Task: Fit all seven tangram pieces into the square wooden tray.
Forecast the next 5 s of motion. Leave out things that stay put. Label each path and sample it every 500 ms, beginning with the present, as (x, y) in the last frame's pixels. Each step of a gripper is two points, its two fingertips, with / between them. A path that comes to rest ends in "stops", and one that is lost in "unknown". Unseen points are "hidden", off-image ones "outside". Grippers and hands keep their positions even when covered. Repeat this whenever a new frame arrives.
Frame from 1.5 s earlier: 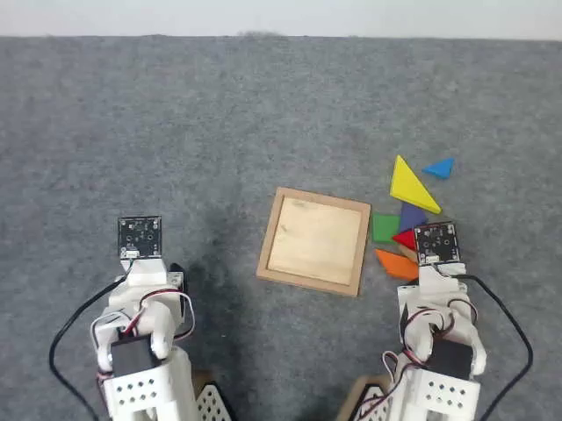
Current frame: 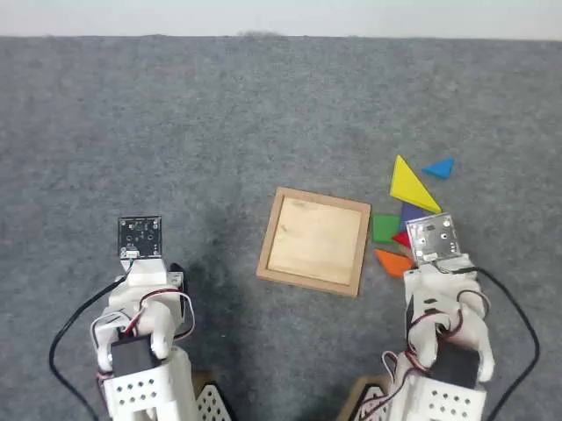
large red triangle: (428, 239) hidden hidden hidden (428, 239) (436, 237) (438, 236) stops
purple triangle: (411, 217) hidden hidden hidden (411, 217) (403, 214) (402, 213) stops
right gripper: (423, 296)/(434, 295) (409, 271)/(419, 267) (395, 245)/(405, 239) (406, 246)/(421, 234) (418, 247)/(438, 229) (421, 246)/(445, 223) (422, 243)/(443, 219) (426, 242)/(446, 224) (430, 240)/(450, 224) (434, 238)/(453, 224) (439, 240)/(458, 228)

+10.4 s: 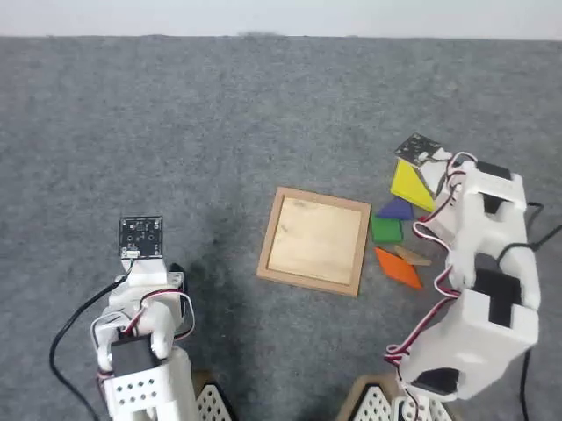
large red triangle: (449, 233) (458, 240) hidden hidden (486, 261) (482, 259) (480, 256) (479, 256) (480, 255) (475, 253) (469, 252)
right gripper: (438, 242)/(457, 223) (449, 247)/(465, 233) (462, 261)/(476, 250) (472, 270)/(486, 262) (481, 275)/(494, 270) (471, 274)/(486, 268) (466, 273)/(485, 265) (470, 269)/(489, 261) (472, 265)/(490, 256) (470, 264)/(486, 254) (461, 263)/(477, 252)

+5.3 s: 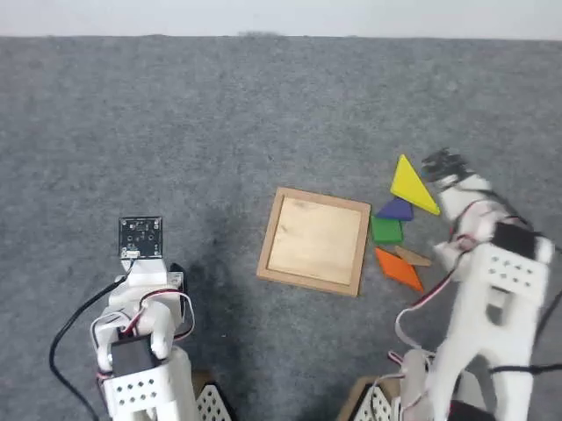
large red triangle: hidden hidden (480, 244) (485, 237) (478, 239) (469, 244) (467, 242) (468, 241) (473, 241) (483, 248) (490, 264)
right gripper: (451, 261)/(469, 249) (468, 255)/(486, 244) (485, 249)/(502, 239) (486, 243)/(503, 232) (478, 251)/(494, 240) (469, 263)/(483, 252) (458, 259)/(474, 243) (457, 254)/(478, 233) (463, 251)/(482, 231) (474, 256)/(491, 241) (482, 270)/(499, 262)

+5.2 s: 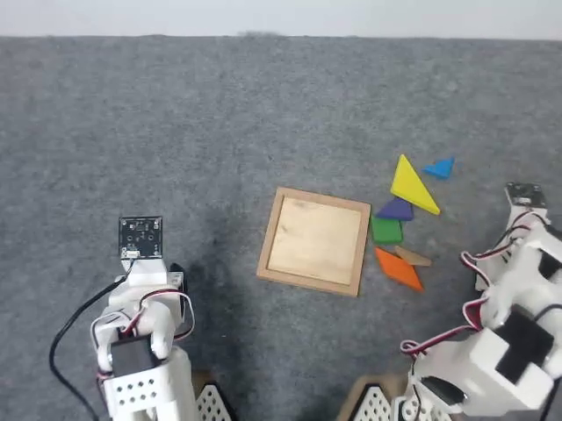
large red triangle: (493, 271) (493, 272) (491, 272) (486, 270) (484, 268) (483, 274) (478, 272) (475, 262) (475, 254) (444, 226) (348, 200)
right gripper: (486, 276)/(502, 271) (487, 277)/(503, 275) (486, 275)/(501, 275) (482, 268)/(500, 266) (477, 267)/(497, 264) (469, 276)/(489, 270) (467, 277)/(482, 271) (467, 271)/(478, 266) (467, 263)/(477, 260) (438, 233)/(448, 229) (345, 208)/(354, 201)

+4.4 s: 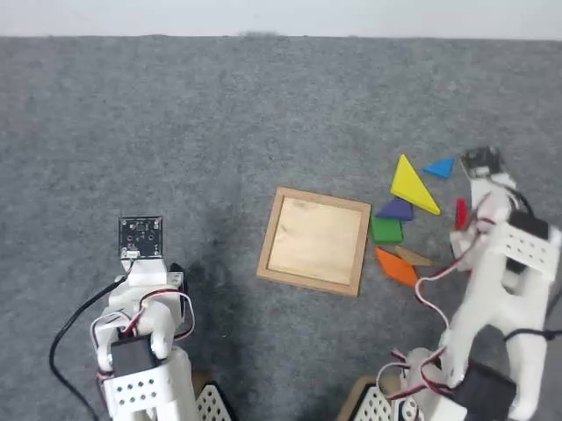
large red triangle: (466, 233) (357, 195) (313, 220) (310, 218) (310, 215) (307, 216) (306, 218) (308, 216) (313, 212) (312, 218) (312, 218)
right gripper: (459, 240)/(469, 238) (354, 203)/(364, 196) (309, 227)/(317, 219) (307, 223)/(316, 214) (306, 208)/(317, 197) (300, 189)/(314, 178) (302, 201)/(315, 191) (314, 224)/(326, 213) (330, 235)/(341, 223) (314, 198)/(327, 189) (293, 210)/(306, 201)

